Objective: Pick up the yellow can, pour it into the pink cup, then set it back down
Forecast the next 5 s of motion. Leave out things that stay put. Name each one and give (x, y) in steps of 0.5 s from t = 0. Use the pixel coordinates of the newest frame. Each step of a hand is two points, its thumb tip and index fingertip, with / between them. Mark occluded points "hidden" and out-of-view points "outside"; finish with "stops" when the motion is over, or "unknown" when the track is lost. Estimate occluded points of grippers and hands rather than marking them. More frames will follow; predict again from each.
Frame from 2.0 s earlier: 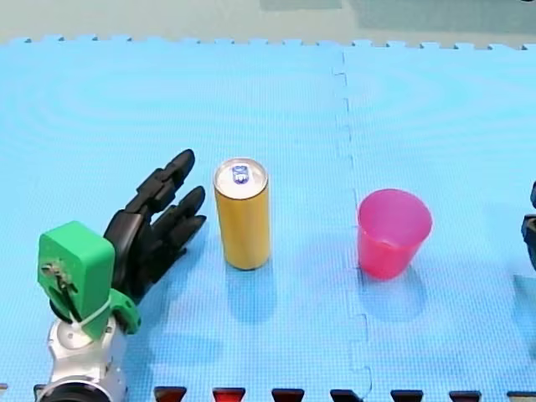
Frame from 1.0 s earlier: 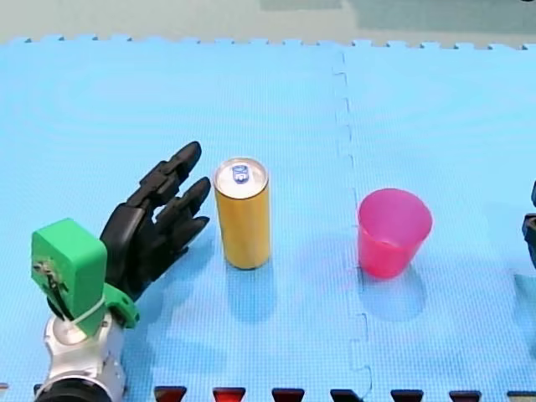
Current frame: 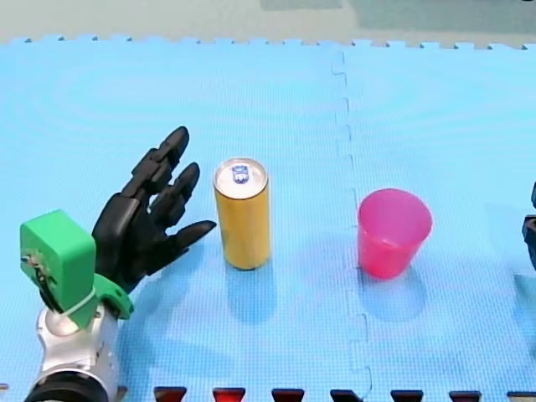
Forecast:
yellow can: (243, 214) (243, 214) (243, 214) (243, 214) (243, 214) (248, 212) (255, 208) (257, 191) (253, 171) (256, 156) (302, 124)
left robot hand: (215, 224)/(184, 128) (235, 240)/(207, 140) (242, 247)/(220, 151) (243, 245)/(230, 154) (248, 244)/(242, 156) (269, 244)/(253, 155) (289, 228)/(263, 157) (289, 210)/(259, 154) (285, 191)/(254, 137) (287, 183)/(261, 126) (329, 163)/(319, 92)

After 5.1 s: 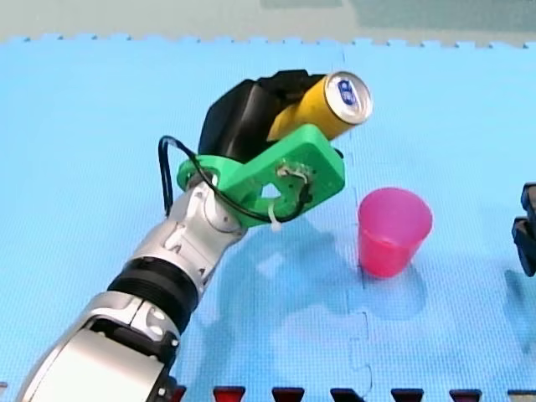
yellow can: (317, 113) (341, 108) (349, 109) (348, 107) (345, 106) (343, 105) (345, 112) (340, 121) (339, 127) stops
left robot hand: (343, 156)/(337, 81) (359, 154)/(365, 74) (359, 151)/(378, 69) (354, 147)/(382, 64) (349, 146)/(379, 64) (345, 145)/(377, 65) (341, 152)/(378, 77) (332, 159)/(371, 91) (328, 163)/(370, 98) stops

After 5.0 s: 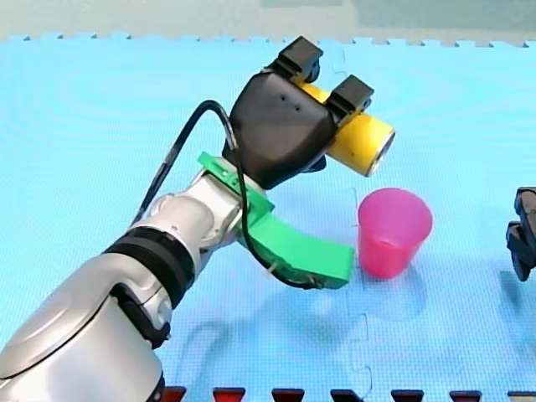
yellow can: (338, 128) (338, 127) (331, 114) (299, 115) (278, 141) (258, 170) (247, 183) (252, 192) (267, 214) (267, 224) (260, 224)
left robot hand: (325, 165)/(369, 101) (324, 165)/(369, 103) (332, 153)/(360, 79) (316, 153)/(308, 64) (301, 171)/(278, 98) (287, 192)/(251, 136) (273, 201)/(234, 149) (278, 210)/(240, 157) (294, 237)/(268, 177) (295, 249)/(272, 187) (288, 248)/(256, 187)
right robot hand: (523, 280)/(520, 213) (523, 280)/(520, 213) (522, 279)/(520, 212) (524, 277)/(521, 210) (526, 277)/(522, 210) (527, 278)/(523, 211) (534, 278)/(531, 211) (534, 280)/(532, 213) (533, 279)/(531, 212) outside outside

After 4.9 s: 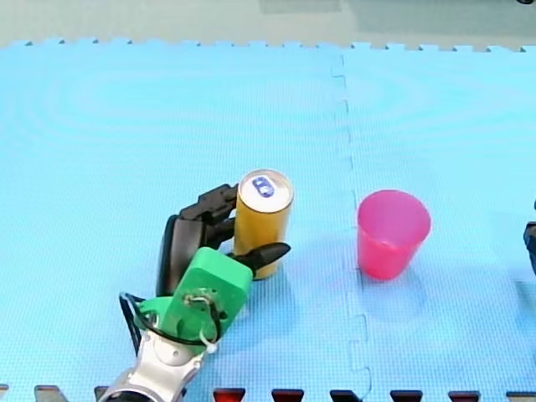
left robot hand: (290, 247)/(259, 186) (281, 250)/(246, 189) (284, 255)/(253, 193) (286, 265)/(240, 183) (284, 263)/(228, 174) (273, 248)/(218, 171) (237, 250)/(189, 176) (227, 260)/(186, 179) (220, 274)/(196, 187) (212, 267)/(188, 183) (210, 260)/(184, 179)

